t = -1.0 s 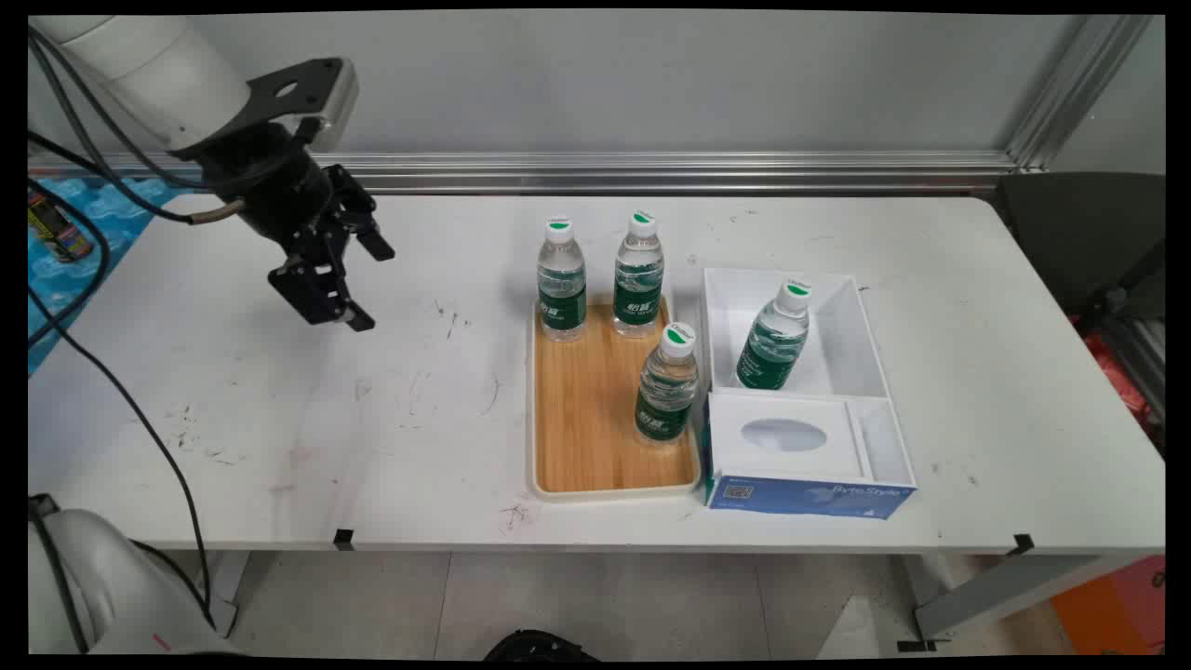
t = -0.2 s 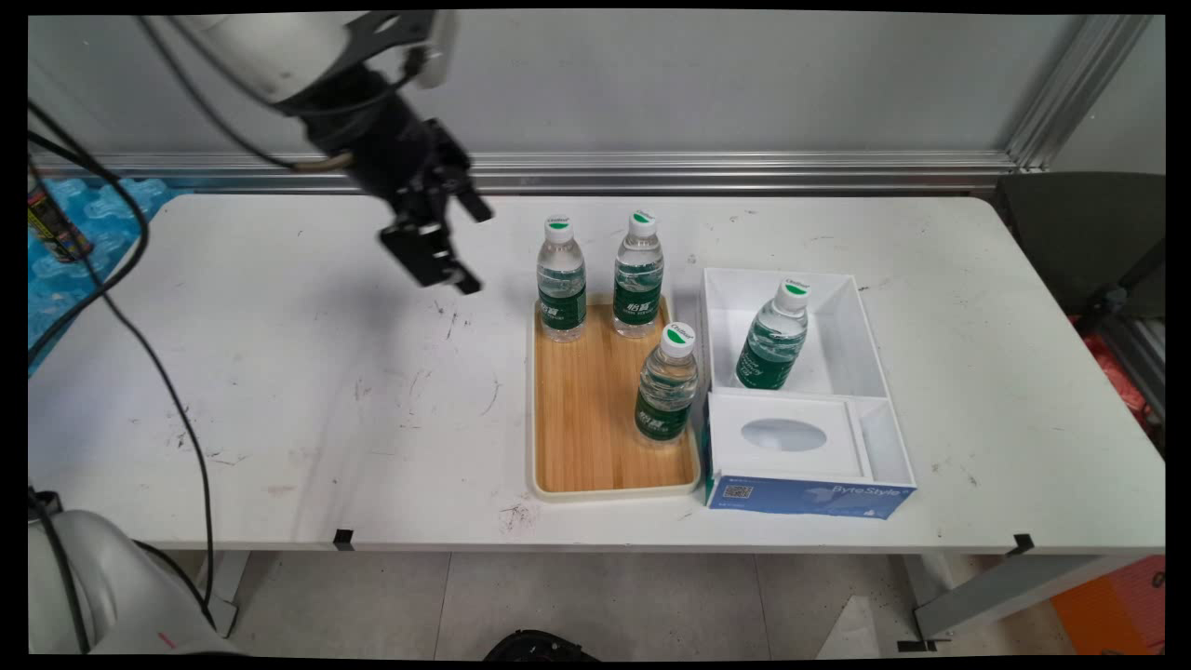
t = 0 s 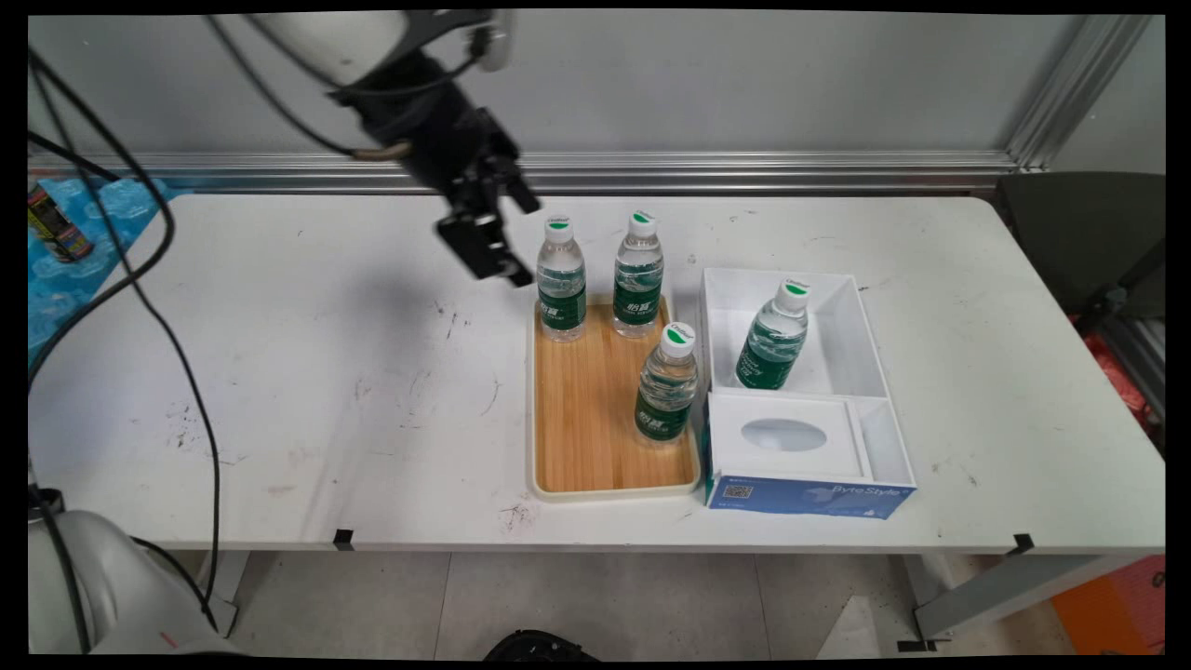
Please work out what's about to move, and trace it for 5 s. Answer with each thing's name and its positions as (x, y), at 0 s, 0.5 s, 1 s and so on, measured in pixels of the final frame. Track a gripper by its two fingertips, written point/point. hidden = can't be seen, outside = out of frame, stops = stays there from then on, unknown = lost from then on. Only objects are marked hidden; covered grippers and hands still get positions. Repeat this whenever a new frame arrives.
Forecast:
water bottle with green label: (772, 342) (772, 342) (772, 342) (772, 342) (772, 342) (773, 343) (779, 346) (790, 337) (804, 298) (762, 260) (689, 249)
black robot gripper: (527, 281)/(536, 208) (634, 278)/(632, 204) (720, 295)/(712, 220) (759, 322)/(748, 250) (768, 349)/(757, 279) (780, 363)/(770, 298) (791, 366)/(783, 319) (805, 358)/(797, 313) (819, 318)/(808, 272) (775, 282)/(768, 234) (698, 272)/(698, 222)

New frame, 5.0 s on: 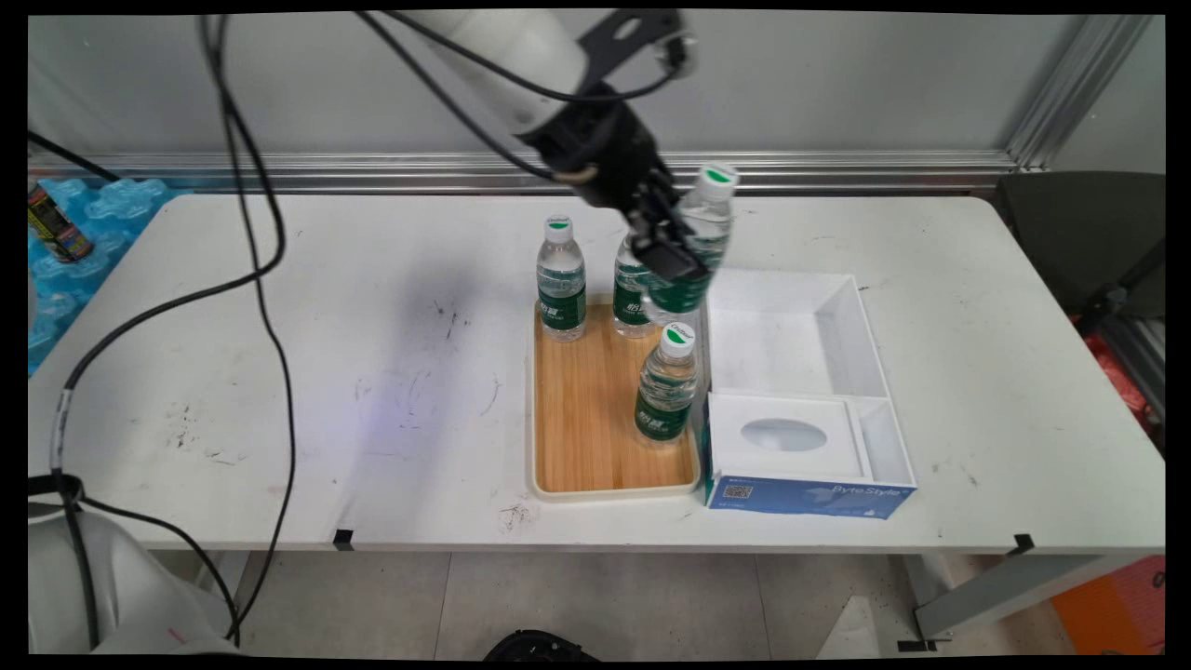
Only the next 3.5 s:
water bottle with green label: (689, 249) (600, 264) (549, 309) (559, 336) (575, 354) (572, 364) (570, 375) (568, 383)
black robot gripper: (698, 272)/(698, 222) (607, 288)/(613, 235) (553, 331)/(562, 275) (563, 360)/(572, 301) (579, 378)/(586, 318) (579, 388)/(586, 326) (579, 398)/(586, 333) (579, 406)/(586, 339)

